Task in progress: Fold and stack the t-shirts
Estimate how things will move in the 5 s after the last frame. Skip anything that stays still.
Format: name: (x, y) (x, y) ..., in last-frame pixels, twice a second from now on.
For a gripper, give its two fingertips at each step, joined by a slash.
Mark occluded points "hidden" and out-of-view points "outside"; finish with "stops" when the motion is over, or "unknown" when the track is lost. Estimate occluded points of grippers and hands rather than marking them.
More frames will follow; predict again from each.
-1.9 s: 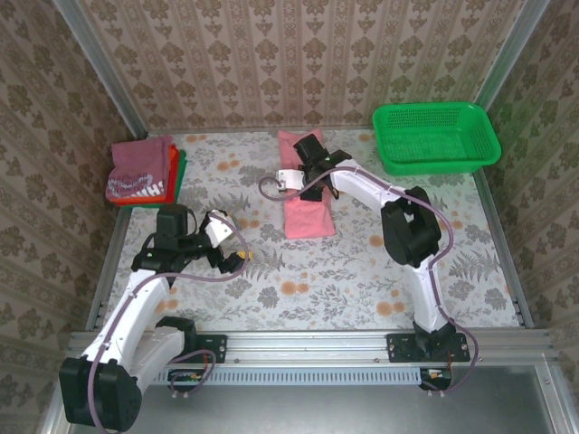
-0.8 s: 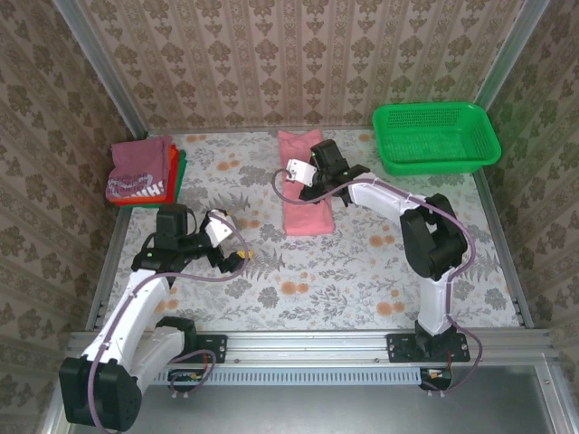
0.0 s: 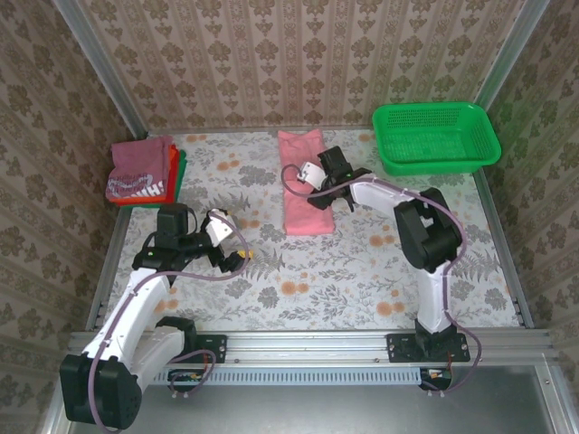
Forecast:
pink t-shirt: (305, 184) (305, 184) (305, 184) (307, 192) (312, 207) (315, 212) (318, 215) (320, 217) (323, 217) (322, 212) (320, 208)
robot's left gripper: (237, 221)/(252, 251) (237, 221)/(251, 251) (236, 220)/(251, 250) (227, 211)/(250, 232) (245, 204)/(268, 197) (283, 186)/(283, 186) (291, 195)/(291, 195) (295, 210)/(296, 210) stops
robot's right gripper: (313, 198)/(323, 180) (303, 235)/(304, 213) (309, 235)/(309, 225) (316, 239)/(316, 239) (319, 256)/(319, 256) (321, 259)/(321, 259) (324, 265)/(324, 265) (330, 262)/(330, 262) (326, 218)/(326, 218) (319, 188)/(319, 188) (316, 184)/(316, 184)

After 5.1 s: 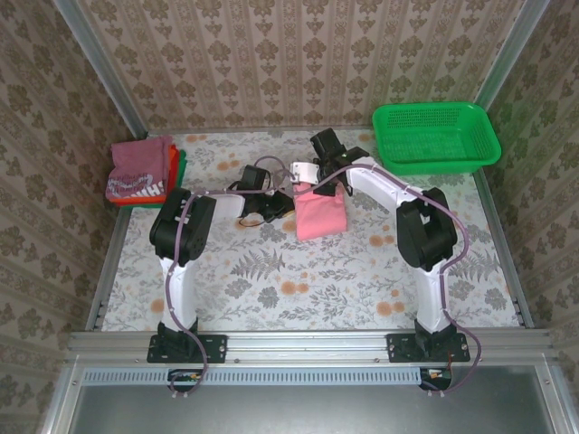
pink t-shirt: (319, 208) (319, 206) (319, 206) (315, 207) (310, 207) (309, 207) (310, 205) (298, 204) (264, 197) (218, 184) (179, 168)
robot's left gripper: (295, 211)/(295, 211) (295, 211)/(295, 211) (292, 212)/(293, 211) (283, 213)/(296, 206) (287, 212)/(298, 207) (295, 211)/(302, 207) (306, 207)/(306, 207) (290, 205)/(291, 205) (253, 189)/(254, 190) (213, 174)/(214, 174) (172, 161)/(172, 162)
robot's right gripper: (316, 182)/(316, 182) (315, 182)/(316, 174) (314, 177)/(333, 154) (334, 184)/(354, 188) (324, 200)/(332, 204) (319, 202)/(326, 206) (316, 201)/(323, 205) (316, 198)/(336, 205) (299, 206)/(320, 200) (264, 213)/(280, 195) (260, 217)/(276, 198)

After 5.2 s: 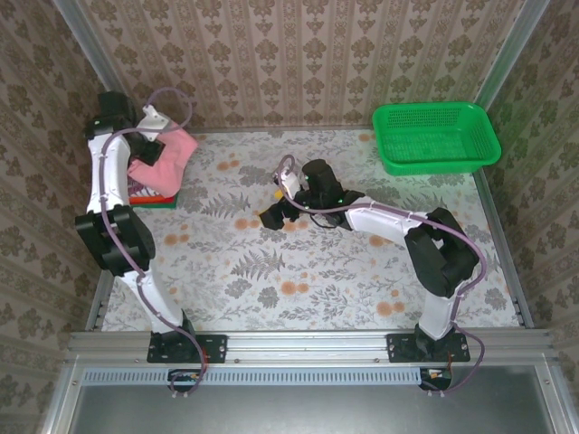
pink t-shirt: (164, 161) (152, 153) (148, 158) (144, 160) (144, 161) (144, 163) stops
robot's left gripper: (157, 152)/(158, 153) (144, 145)/(145, 145) (136, 152)/(137, 153) (124, 161)/(134, 163) (103, 156)/(137, 158) (122, 140)/(147, 136) (116, 170)/(141, 156) (118, 169)/(143, 155) (115, 134)/(147, 124) (186, 201)/(217, 202) (171, 217)/(203, 216)
robot's right gripper: (259, 215)/(274, 196) (258, 215)/(274, 197) (258, 214)/(275, 196) (259, 216)/(275, 199) (259, 216)/(276, 199) (259, 216)/(276, 199) (259, 216)/(276, 199) (261, 217)/(279, 200) (290, 203)/(312, 189) (379, 186)/(413, 185) (395, 201)/(427, 203)

